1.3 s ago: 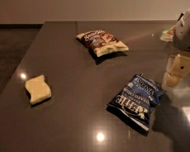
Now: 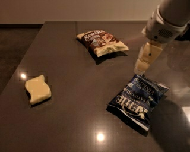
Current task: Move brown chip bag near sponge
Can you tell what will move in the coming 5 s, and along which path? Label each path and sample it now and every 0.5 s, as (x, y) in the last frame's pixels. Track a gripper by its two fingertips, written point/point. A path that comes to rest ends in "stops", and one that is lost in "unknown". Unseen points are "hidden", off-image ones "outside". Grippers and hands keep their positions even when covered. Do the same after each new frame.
brown chip bag: (102, 43) (102, 43) (102, 43) (102, 43) (102, 43) (101, 43) (101, 43) (100, 43) (100, 42) (99, 43) (96, 47)
robot gripper: (138, 74)/(137, 69) (127, 66)/(127, 61) (116, 59)/(117, 53) (108, 53)/(110, 46) (106, 50)/(109, 44) (103, 51)/(107, 45) (101, 52)/(105, 46) (100, 52)/(104, 47) (101, 50)/(103, 47) (101, 49)/(102, 48) (97, 51)/(99, 50)

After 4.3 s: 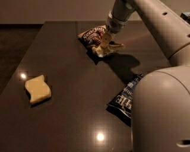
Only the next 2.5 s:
brown chip bag: (100, 42) (97, 46) (94, 50) (83, 59) (72, 66) (65, 70)
robot gripper: (102, 48)/(103, 47) (99, 50)/(100, 49) (95, 52)/(96, 51) (87, 59)/(88, 58) (77, 67)/(78, 65) (71, 71)/(72, 69)

